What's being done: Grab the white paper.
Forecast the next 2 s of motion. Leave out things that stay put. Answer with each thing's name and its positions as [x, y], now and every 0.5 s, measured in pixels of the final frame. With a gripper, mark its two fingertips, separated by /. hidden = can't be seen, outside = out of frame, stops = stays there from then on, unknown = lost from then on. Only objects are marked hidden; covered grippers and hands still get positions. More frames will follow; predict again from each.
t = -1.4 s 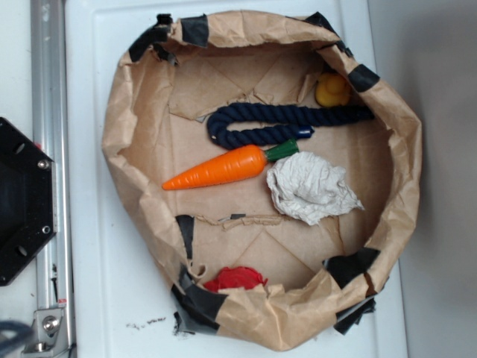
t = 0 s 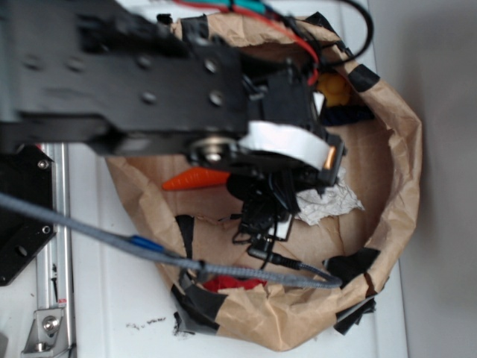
crumpled white paper: [311, 187] hidden hidden hidden [324, 154]
black robot gripper: [294, 123]/[274, 209] [307, 143]/[291, 208] [319, 163]/[309, 207] [317, 155]/[305, 196] [317, 131]/[302, 179]

